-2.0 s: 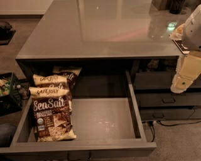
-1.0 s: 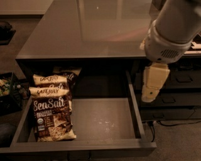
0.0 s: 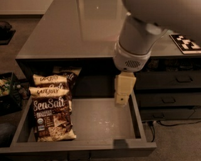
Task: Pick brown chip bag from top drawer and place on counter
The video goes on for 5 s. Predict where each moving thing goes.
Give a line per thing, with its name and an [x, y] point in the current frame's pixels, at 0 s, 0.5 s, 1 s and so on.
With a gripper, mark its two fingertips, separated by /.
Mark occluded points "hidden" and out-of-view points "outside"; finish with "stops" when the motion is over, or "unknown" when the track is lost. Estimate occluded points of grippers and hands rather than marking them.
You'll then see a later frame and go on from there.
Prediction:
robot gripper: [120, 105]/[117, 52] [103, 104]/[103, 52] [96, 104]/[97, 53] [79, 111]/[80, 59] [69, 113]/[71, 62] [63, 112]/[65, 62] [54, 109]/[57, 61] [50, 113]/[52, 65] [47, 115]/[49, 68] [48, 113]/[48, 74] [50, 107]/[50, 86]

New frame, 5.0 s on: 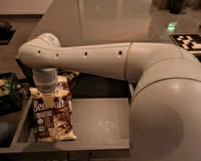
brown chip bag: [52, 114] [52, 116] [53, 115] [54, 113] [57, 108] [61, 101] [68, 94] [73, 85] [83, 66] [86, 57] [90, 47]
robot gripper: [50, 107]/[50, 86] [49, 103]/[49, 94] [50, 101]/[50, 96] [51, 100]/[51, 95] [52, 98]/[52, 93] [54, 93]/[55, 88] [61, 84]/[61, 79] [65, 76]/[66, 71] [77, 54]/[77, 50] [80, 43]/[80, 39] [83, 33]/[84, 29]

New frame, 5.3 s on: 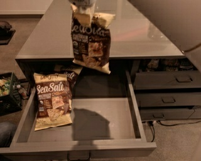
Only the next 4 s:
brown chip bag: [92, 41] [98, 25] [101, 17] [103, 15] [103, 17] [103, 20] [103, 22] stops
robot gripper: [85, 26]/[86, 22] [93, 7]/[94, 5] outside outside outside [101, 6]/[101, 3] [101, 9]/[101, 3] [100, 10]/[100, 1] [100, 10]/[100, 0]

